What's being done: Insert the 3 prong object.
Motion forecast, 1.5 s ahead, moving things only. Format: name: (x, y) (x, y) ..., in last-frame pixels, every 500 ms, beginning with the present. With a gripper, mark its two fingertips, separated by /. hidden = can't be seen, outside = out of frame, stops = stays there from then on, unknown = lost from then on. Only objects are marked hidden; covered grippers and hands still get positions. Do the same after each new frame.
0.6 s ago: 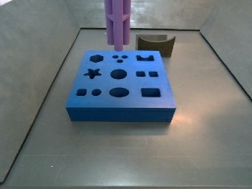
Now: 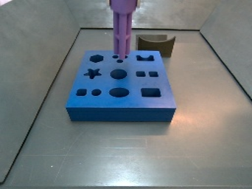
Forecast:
purple three-prong peg: (122, 24) (119, 28) (120, 34) (120, 43)
robot gripper: (109, 6)/(138, 8) (106, 17)/(132, 18) (108, 27)/(134, 27) (108, 38)/(133, 38)

